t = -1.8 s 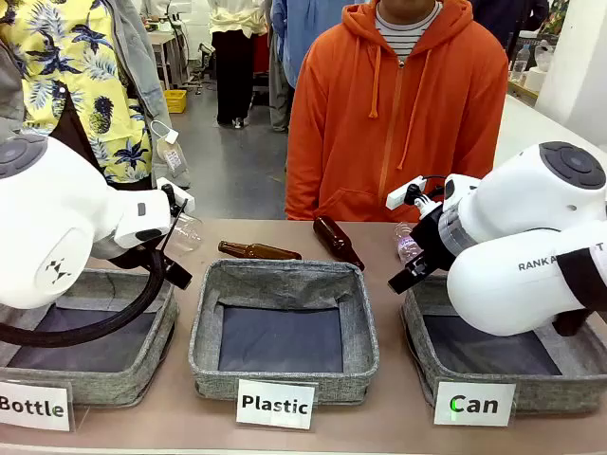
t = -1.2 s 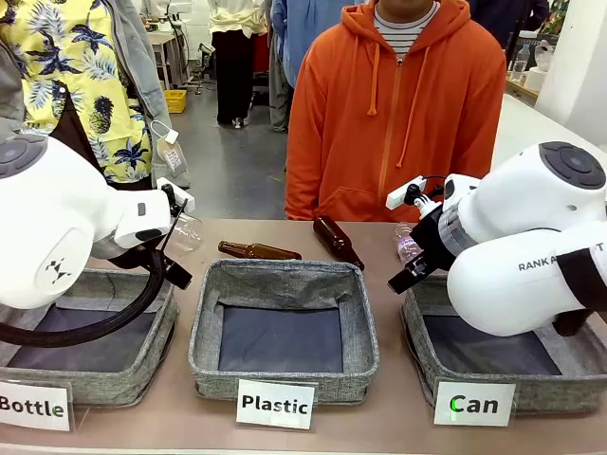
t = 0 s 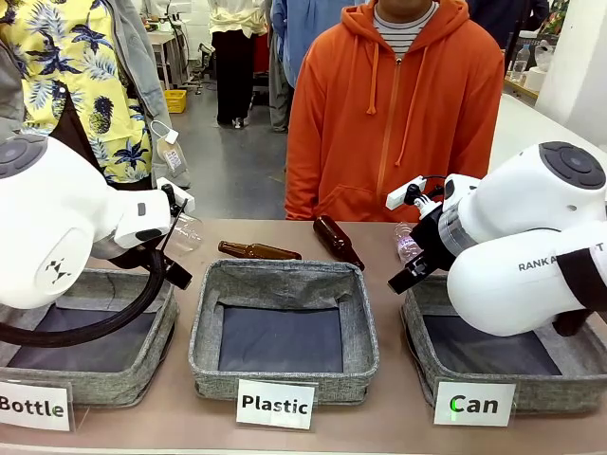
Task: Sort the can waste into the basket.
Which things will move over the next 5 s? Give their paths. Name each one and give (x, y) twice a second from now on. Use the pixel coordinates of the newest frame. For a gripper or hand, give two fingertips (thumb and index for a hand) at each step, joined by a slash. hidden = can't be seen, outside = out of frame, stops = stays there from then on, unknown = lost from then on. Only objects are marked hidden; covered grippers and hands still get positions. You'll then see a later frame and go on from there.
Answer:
small plastic bottle with blue cap: (410, 247) (410, 247) (410, 247) (410, 247) (410, 247) (410, 247) (410, 247) (410, 247) (409, 219) (358, 235) (318, 310)
hand on the right: outside outside outside outside (432, 191)/(434, 208) (430, 202)/(440, 215) (392, 231)/(412, 248) (391, 242)/(407, 254) (390, 217)/(414, 224) (354, 213)/(361, 243) (310, 253)/(316, 273)
robot's left gripper: (185, 285)/(152, 263) (191, 283)/(158, 260) (203, 216)/(166, 194) (11, 160)/(36, 150) outside outside/(6, 221) outside (31, 185)/(27, 201) (145, 176)/(109, 174) (55, 184)/(4, 171) (3, 188)/outside
robot's right gripper: (429, 263)/(397, 286) (429, 261)/(397, 283) (445, 220)/(408, 238) (594, 170)/(590, 154) outside outside outside stops

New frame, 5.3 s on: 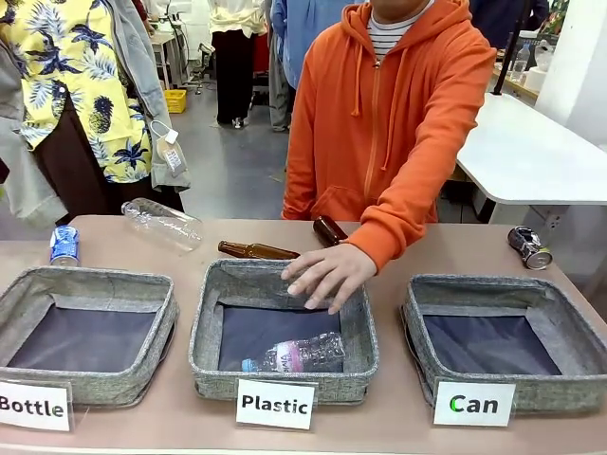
blue can: (64, 247) (64, 247) (64, 247) (64, 247) (64, 247) (64, 247) (64, 247) (62, 245) (51, 230) (45, 229) (39, 227)
small plastic bottle with blue cap: (294, 355) (292, 342) (290, 335) (291, 342) (293, 350) (293, 347) (292, 348) (293, 351) stops
brown glass bottle: (338, 242) (338, 242) (338, 242) (338, 242) (338, 242) (338, 242) (338, 242) (338, 242) (338, 242) (339, 234) (340, 225)
hand on the left: outside outside outside outside outside outside (322, 211)/(315, 220) (344, 186)/(337, 195) (355, 228)/(336, 248) (355, 224)/(337, 243) (355, 219)/(337, 237)
hand on the right: (284, 277)/(289, 292) (371, 236)/(376, 249) (430, 196)/(436, 205) (415, 197)/(418, 204) outside outside outside outside outside outside outside
robot's left gripper: outside (21, 196)/outside (64, 200)/(20, 202) (77, 204)/(37, 214) (84, 208)/(45, 223) (83, 228)/(42, 242) (85, 247)/(59, 255) (72, 247)/(57, 251) (63, 229)/(44, 234) (25, 161)/(4, 159) (41, 224)/(35, 209)

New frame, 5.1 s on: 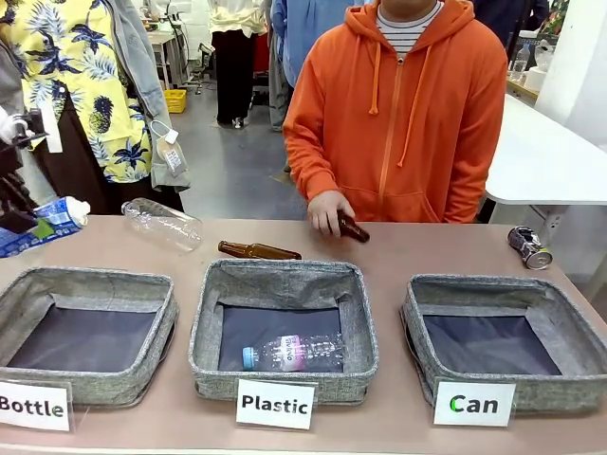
blue can: (38, 227) (32, 205) (34, 169) hidden hidden hidden hidden (362, 206) (521, 276) (516, 256) (512, 280)
brown glass bottle: (340, 224) (283, 196) (196, 220) (122, 299) (88, 329) (39, 333) (52, 333) (63, 333) stops
hand on the left: (355, 218)/(338, 236) (298, 195)/(276, 209) (213, 230)/(178, 232) (151, 294)/(104, 293) (139, 300)/(99, 298) (173, 256)/(147, 264) outside outside outside outside outside
robot's left gripper: (43, 232)/(39, 216) (43, 222)/(37, 208) (30, 181)/(32, 162) outside outside outside (58, 178)/(57, 157) (380, 220)/(379, 193) (529, 280)/(522, 256) (524, 265)/(505, 237) (541, 269)/(515, 234)

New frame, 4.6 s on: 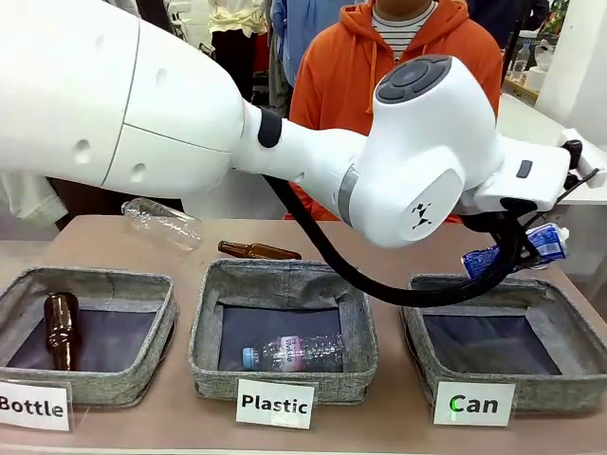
blue can: (515, 252) (511, 287) (508, 322) (506, 336) stops
large clear plastic bottle: (163, 224) (163, 224) (163, 224) (163, 224) (163, 224) (165, 218) (188, 192) (248, 242) (282, 291) (279, 322) (279, 323)
hand on the left: outside outside outside (209, 215)/(165, 214) (191, 220)/(154, 226) (187, 213)/(155, 219) (214, 197)/(170, 191) (275, 242)/(241, 247) (313, 261)/(291, 274) (322, 218)/(312, 230) (334, 180)/(329, 190)
robot's left gripper: (533, 269)/(504, 227) (542, 271)/(514, 232) (548, 293)/(510, 246) (380, 139)/(342, 138) (30, 108)/(60, 141) outside/(26, 206) outside/(23, 192) stops
robot's right gripper: outside outside outside outside (512, 239)/(514, 205) (524, 229)/(530, 191) (517, 234)/(521, 196) (517, 234)/(521, 196) (562, 222)/(537, 204) outside/(565, 192) outside/(567, 195)

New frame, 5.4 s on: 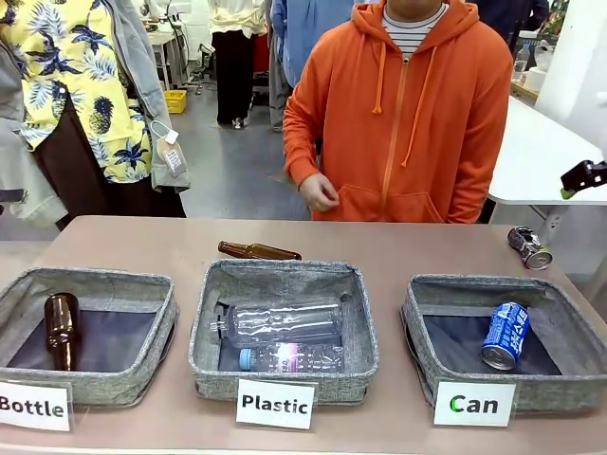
blue can: (506, 336) (506, 336) (506, 336) (506, 336) (506, 336) (506, 336) (506, 336) (506, 336) (506, 336) (518, 339) (539, 344)
dented black can: (529, 247) (529, 247) (529, 247) (530, 248) (531, 248) (532, 248) (540, 228) (553, 214) (528, 256) (494, 300) (470, 333)
brown glass bottle: (260, 252) (260, 252) (260, 252) (260, 252) (260, 252) (260, 252) (260, 253) (256, 245) (201, 236) (154, 269) (130, 325)
hand on the left: (338, 198)/(335, 206) (315, 225)/(309, 234) outside outside outside (293, 243)/(269, 257) (283, 245)/(267, 258) (269, 238)/(253, 253) (219, 232)/(185, 243) (175, 265)/(133, 270) (154, 316)/(111, 318)
robot's left gripper: outside/(24, 195) outside/(24, 196) outside/(24, 196) outside/(24, 196) outside/(24, 196) outside/(24, 196) outside/(24, 196) outside/(24, 196) outside/(24, 196) outside/(20, 192) outside
robot's right gripper: outside/(569, 197) (579, 216)/(539, 221) (559, 232)/(521, 234) (565, 247)/(528, 248) (552, 254)/(533, 254) (548, 256)/(533, 256) (549, 244)/(534, 244) (573, 215)/(557, 218) (544, 263)/(538, 274) (529, 278)/(538, 304) (531, 270)/(542, 300)

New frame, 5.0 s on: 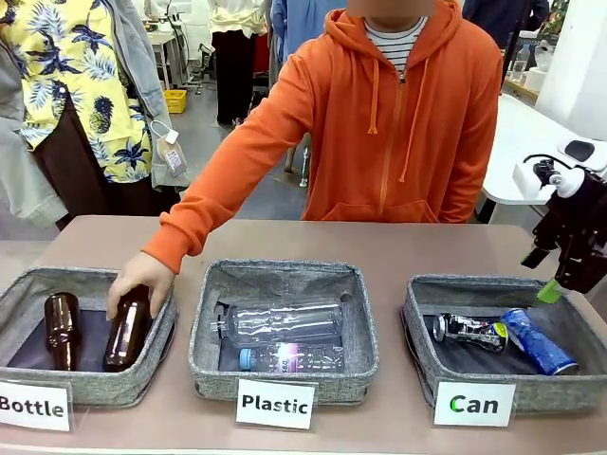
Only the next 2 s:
brown glass bottle: (130, 325) (116, 332) stops
hand on the left: (154, 316)/(111, 318) (156, 289)/(132, 295) (258, 210)/(246, 217) (308, 201)/(298, 207) outside
robot's left gripper: outside outside (15, 214)/(37, 247) (91, 260)/(94, 282) (92, 263)/(96, 284)
robot's right gripper: (531, 270)/(542, 300) (537, 265)/(548, 297) (533, 233)/(539, 234) (523, 223)/(539, 180) (524, 217)/(539, 180)

